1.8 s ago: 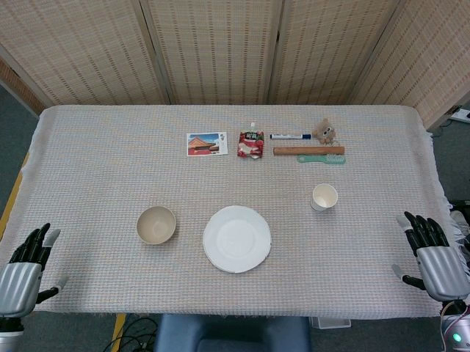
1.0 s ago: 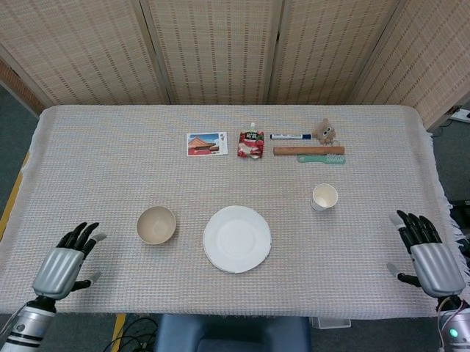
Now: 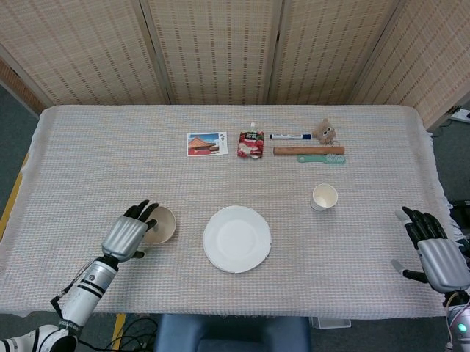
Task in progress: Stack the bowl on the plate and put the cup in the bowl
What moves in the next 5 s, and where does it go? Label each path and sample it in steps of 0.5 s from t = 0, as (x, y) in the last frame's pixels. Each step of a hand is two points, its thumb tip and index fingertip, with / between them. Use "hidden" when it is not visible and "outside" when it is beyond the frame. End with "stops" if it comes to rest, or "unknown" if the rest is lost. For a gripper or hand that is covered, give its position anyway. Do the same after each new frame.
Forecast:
beige bowl: (156, 225) (156, 225) (156, 225) (156, 225) (156, 224) (157, 224) (160, 223) (168, 225) (194, 229) (218, 231) (235, 235)
left hand: (149, 251)/(156, 222) (155, 249)/(162, 223) (159, 247)/(165, 225) (156, 246)/(161, 227) (154, 246)/(158, 228) (154, 246)/(158, 229) (154, 245)/(158, 228) (160, 248)/(166, 232) (184, 252)/(192, 235) (208, 254)/(216, 237) (226, 255)/(235, 239)
right hand: (393, 260)/(396, 211) (395, 260)/(399, 210) (397, 259)/(401, 210) (395, 259)/(399, 210) (395, 259)/(398, 210) (395, 259)/(399, 210) (394, 259)/(398, 210) (394, 260)/(397, 210) (397, 262)/(401, 210) (405, 262)/(411, 210) (410, 263)/(417, 209)

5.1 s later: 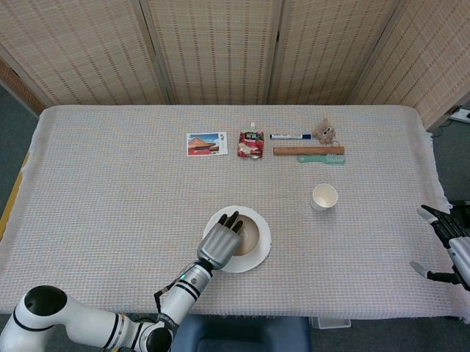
white paper cup: (324, 197) (324, 197) (324, 197) (324, 197) (324, 197) (324, 197) (324, 197) (324, 197) (324, 198) (322, 199) (304, 204)
left hand: (230, 256)/(238, 239) (228, 257)/(235, 241) (228, 258)/(240, 241) (221, 260)/(235, 237) (167, 252)/(179, 213) (95, 252)/(96, 208) (72, 250)/(69, 206) (68, 248)/(64, 205) (65, 248)/(60, 205) (63, 248)/(57, 204) (61, 247)/(54, 204)
right hand: (411, 263)/(418, 209) (413, 264)/(419, 210) (413, 263)/(419, 210) (411, 263)/(418, 210) (405, 264)/(410, 212) (383, 247)/(376, 196) (354, 223)/(339, 177) (341, 216)/(324, 174) (334, 214)/(318, 178) (327, 213)/(315, 185) (312, 218)/(296, 189)

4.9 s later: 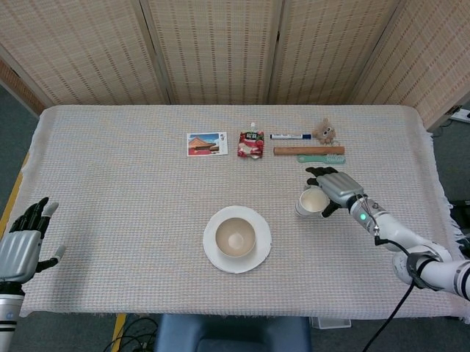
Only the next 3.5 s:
white paper cup: (312, 202) (272, 213) (243, 232) (239, 233) stops
left hand: (64, 246)/(57, 203) (51, 250)/(42, 207) (39, 257)/(26, 213) (34, 260)/(20, 216) (29, 261)/(14, 217) (26, 261)/(11, 218) (32, 259)/(17, 215) (39, 256)/(27, 212)
right hand: (319, 216)/(305, 187) (281, 227)/(262, 198) (253, 245)/(231, 217) (248, 246)/(228, 220) (246, 248)/(226, 221) (246, 247)/(222, 216) (262, 237)/(233, 196) (281, 227)/(254, 182)

